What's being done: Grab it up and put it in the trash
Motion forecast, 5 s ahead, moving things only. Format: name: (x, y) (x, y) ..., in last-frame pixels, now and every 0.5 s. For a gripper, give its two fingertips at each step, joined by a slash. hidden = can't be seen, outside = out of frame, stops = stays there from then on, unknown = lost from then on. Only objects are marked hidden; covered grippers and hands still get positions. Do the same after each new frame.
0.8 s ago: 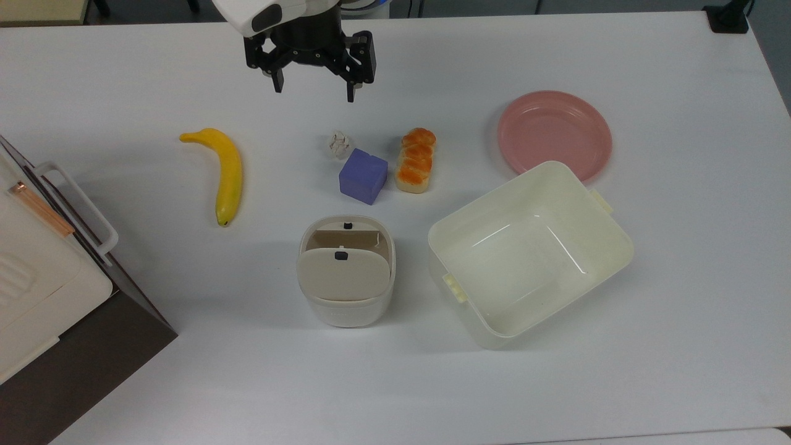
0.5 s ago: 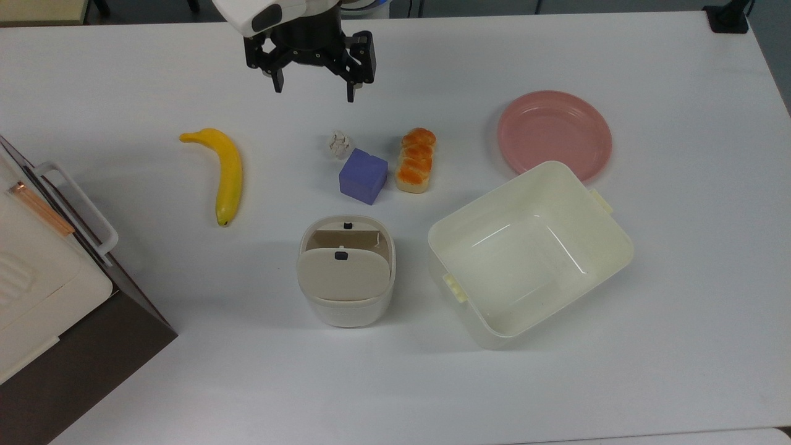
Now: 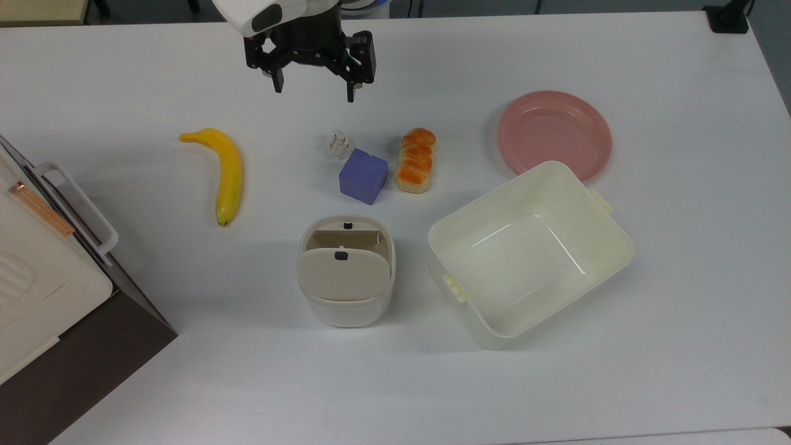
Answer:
gripper: (281, 87)/(347, 96) (275, 87)/(340, 96) (262, 85)/(328, 95) (266, 86)/(332, 94) (297, 88)/(360, 93) (369, 105)/(425, 109) (398, 111)/(451, 116) (323, 122)/(377, 121) (304, 143)/(354, 141) (317, 147)/(346, 146) (324, 146)/(335, 146)

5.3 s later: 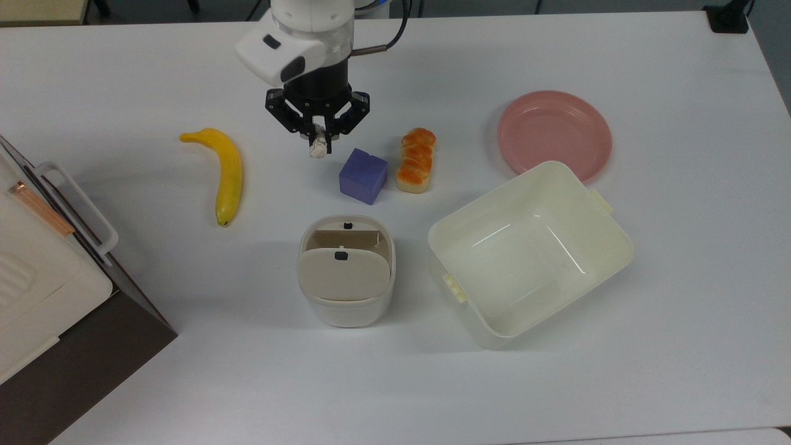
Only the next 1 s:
crumpled white paper ball: (319, 145) (328, 200) hidden
gripper: (315, 149)/(327, 150) (326, 211)/(343, 214) (297, 216)/(362, 232)

